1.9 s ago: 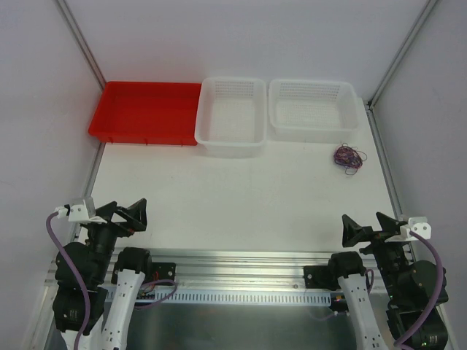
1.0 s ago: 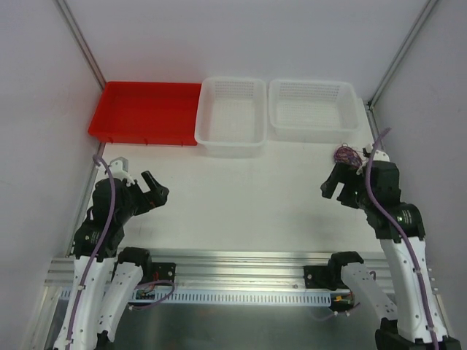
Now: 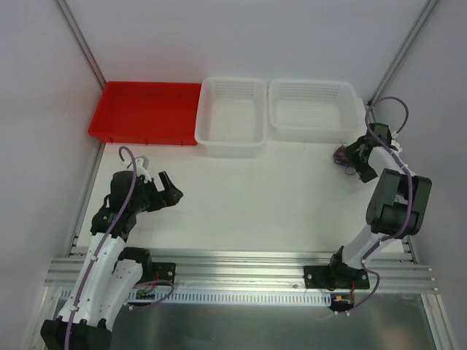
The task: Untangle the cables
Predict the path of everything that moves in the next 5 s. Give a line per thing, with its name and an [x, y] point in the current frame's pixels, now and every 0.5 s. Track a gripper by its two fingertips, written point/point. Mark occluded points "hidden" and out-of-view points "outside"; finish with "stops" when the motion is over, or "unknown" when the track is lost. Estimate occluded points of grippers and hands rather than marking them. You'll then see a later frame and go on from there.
tangled bundle of thin cables: [349, 157] [314, 173] [278, 189] [243, 205] [242, 205] [242, 205] [242, 205] [246, 205] [272, 198] [298, 191] [316, 195]
thin dark brown cable: [349, 157] [313, 172] [276, 187] [240, 202] [239, 203] [239, 203] [239, 203] [236, 202] [226, 198] [216, 195] [172, 200]
thin pink cable: [349, 157] [314, 173] [278, 189] [243, 205] [242, 205] [242, 205] [242, 205] [246, 205] [272, 198] [298, 191] [314, 195]
thin dark purple cable: [349, 157] [314, 173] [278, 189] [243, 205] [242, 205] [242, 205] [242, 205] [246, 205] [272, 198] [298, 191] [316, 195]
robot's left gripper: [159, 198]/[181, 192] [160, 198]/[182, 193] [166, 198]/[187, 194] [181, 202]/[199, 200] [205, 210]/[225, 209] [218, 188]/[234, 188] [227, 192]/[229, 193] [222, 193]/[223, 193] [180, 184]/[181, 184] [158, 185]/[158, 184] [136, 183]/[137, 183]
robot's right gripper: [348, 158]/[360, 177] [347, 167]/[347, 167] [286, 175]/[286, 175] [249, 200]/[260, 196] [267, 199]/[279, 196] [260, 203]/[272, 201] [251, 204]/[267, 204] [256, 208]/[258, 208] [293, 194]/[293, 194] [321, 190]/[321, 190] [334, 193]/[334, 193]

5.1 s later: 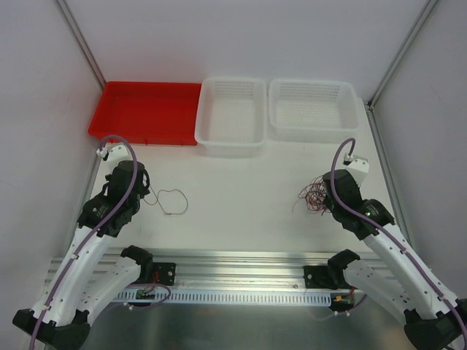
tangled bundle of thin cables: [318, 195] [295, 206] [295, 205] [296, 205] [296, 205] [296, 205] [296, 205] [295, 205] [281, 209] [271, 214] [271, 214]
thin dark brown cable: [165, 201] [169, 201] [176, 190] [182, 146] [158, 82] [154, 85] [156, 100] [157, 112] stops
thin pink cable: [317, 195] [294, 206] [294, 206] [294, 206] [294, 206] [294, 206] [294, 206] [294, 206] [281, 209] [271, 213] [271, 213]
thin dark purple cable: [318, 195] [295, 206] [295, 205] [296, 205] [296, 205] [296, 205] [296, 205] [295, 205] [281, 209] [271, 214] [271, 214]
robot's left gripper: [134, 183]/[135, 183] [137, 182]/[138, 182] [152, 174]/[153, 174] [156, 108]/[157, 108] [133, 43]/[134, 42] [134, 80]/[151, 75] [131, 102]/[155, 93] [182, 171]/[205, 166] [200, 216]/[223, 213] [211, 216]/[235, 214] [244, 210]/[266, 211]
robot's right gripper: [334, 193]/[334, 193] [306, 191]/[317, 193] [300, 195]/[325, 200] [297, 198]/[322, 201] [290, 202]/[314, 202] [287, 204]/[311, 204] [295, 204]/[320, 206] [300, 200]/[326, 205] [258, 215]/[278, 215] [260, 202]/[280, 200] [288, 201]/[298, 203]

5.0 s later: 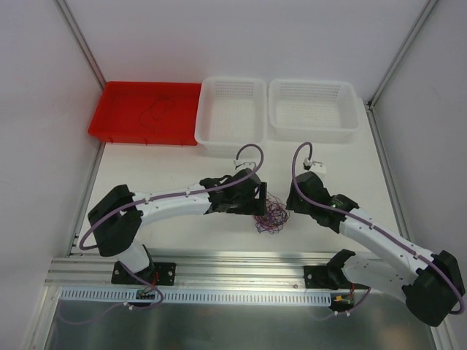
tangled bundle of thin cables: [271, 214] [271, 215] [269, 215] [253, 211] [218, 204] [195, 204] [192, 205] [193, 205] [196, 206] [196, 205] [202, 203]
thin pink cable: [271, 213] [271, 214] [270, 213] [266, 206] [255, 195] [248, 189] [212, 189] [209, 186] [208, 187] [207, 188] [216, 184]
thin dark purple cable: [271, 214] [271, 215] [269, 215] [253, 211] [219, 204] [196, 204] [193, 205] [195, 205] [197, 206] [198, 205] [204, 203]
robot's left gripper: [244, 210]/[266, 211] [250, 219]/[259, 220] [254, 219]/[255, 219] [240, 210]/[241, 210] [200, 201]/[201, 201] [175, 202]/[175, 202] [171, 205]/[172, 205] [174, 205]/[175, 205] [178, 206]/[179, 206] [181, 207]/[182, 207] [179, 208]/[183, 207]
robot's right gripper: [288, 201]/[298, 203] [280, 201]/[287, 203] [283, 203]/[283, 203] [299, 191]/[299, 191] [310, 190]/[310, 190] [325, 169]/[325, 169] [364, 142]/[364, 142] [267, 184]/[286, 184] [225, 186]/[241, 190] [214, 193]/[219, 195] [233, 179]/[233, 179]

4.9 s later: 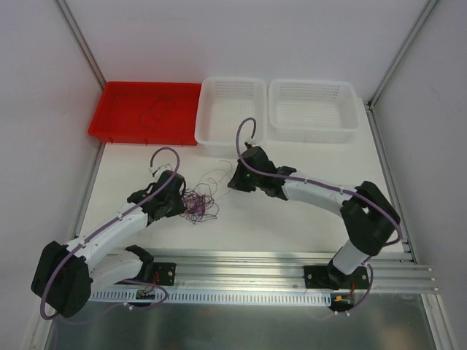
tangled bundle of thin cables: [198, 204] [232, 198] [232, 198] [224, 196] [203, 189] [186, 196] [199, 204] stops
thin pink cable: [212, 184] [238, 180] [240, 180] [254, 179] [289, 176] [325, 178] [307, 170] [318, 122] [327, 83] [311, 104] [305, 111]
thin dark purple cable: [199, 204] [233, 198] [233, 198] [226, 196] [205, 190] [190, 196] [203, 203] stops
robot's left gripper: [179, 208]/[182, 207] [181, 199]/[203, 196] [211, 195]/[230, 194] [223, 199]/[224, 199] [189, 190]/[189, 190] [172, 196]/[173, 196] [189, 207]/[200, 205] [174, 177]/[200, 177] [153, 182]/[181, 184] stops
robot's right gripper: [229, 185]/[229, 185] [247, 172]/[247, 172] [252, 172]/[252, 172] [267, 169]/[267, 169] [324, 162]/[324, 162] [339, 163]/[339, 163] [329, 148]/[329, 148] [342, 88]/[342, 88] [350, 37]/[350, 37] [322, 83]/[332, 85] [298, 97]/[319, 99]

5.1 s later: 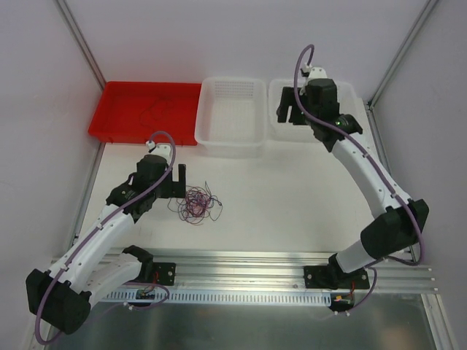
tangled bundle of thin cables: [196, 204] [196, 204] [198, 201] [203, 195] [203, 194] [200, 191] [193, 191] [188, 190] stops
thin dark purple cable: [201, 203] [201, 203] [206, 200] [215, 193] [247, 180] [287, 163] [340, 163] [352, 165] [285, 163] [255, 176] [239, 183]
robot's left gripper: [156, 184]/[184, 186] [166, 190]/[191, 192] [176, 196]/[198, 196] [198, 187]/[199, 187] [195, 182]/[196, 182] [189, 181]/[189, 181] [175, 182]/[176, 182] [179, 179]/[183, 179] [192, 171]/[209, 177] [217, 172]/[232, 187] [239, 176]/[250, 193]
robot's right gripper: [279, 112]/[300, 112] [227, 192]/[242, 189] [220, 207]/[227, 207] [241, 197]/[241, 197] [311, 169]/[311, 169] [363, 141]/[363, 141] [417, 131]/[417, 131] [369, 137]/[369, 137] [303, 137]/[303, 137] [268, 153]/[268, 153] [258, 156]/[258, 156]

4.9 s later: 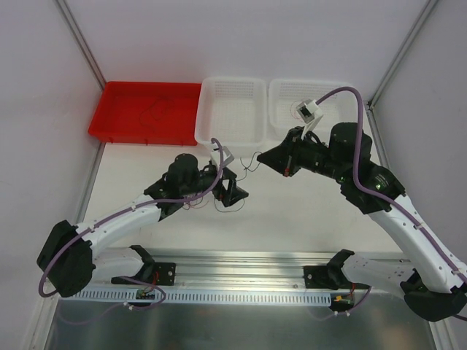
tangled bundle of thin cables: [188, 190] [188, 190] [188, 190] [188, 190] [188, 190] [188, 190] [188, 190] [188, 190] [196, 191] [215, 204] [217, 209]
thin dark purple cable: [238, 182] [243, 186] [236, 169] [236, 126] [222, 96] [232, 114] [234, 118] stops
robot's left gripper: [237, 175]/[249, 193] [247, 182]/[247, 183] [242, 152]/[243, 152] [228, 100]/[229, 100] [220, 72]/[223, 73] [203, 102]/[228, 105] [175, 157]/[200, 155] [167, 193]/[190, 186] [188, 190]/[191, 190] [212, 206]/[213, 206] [212, 209]/[213, 209]
robot's right gripper: [258, 156]/[258, 156] [267, 162]/[267, 162] [289, 186]/[313, 179] [305, 198]/[332, 192] [302, 203]/[329, 198] [293, 208]/[317, 201] [273, 210]/[295, 202] [253, 222]/[274, 214] [246, 223]/[267, 215] [246, 213]/[262, 206] [233, 212]/[243, 206]

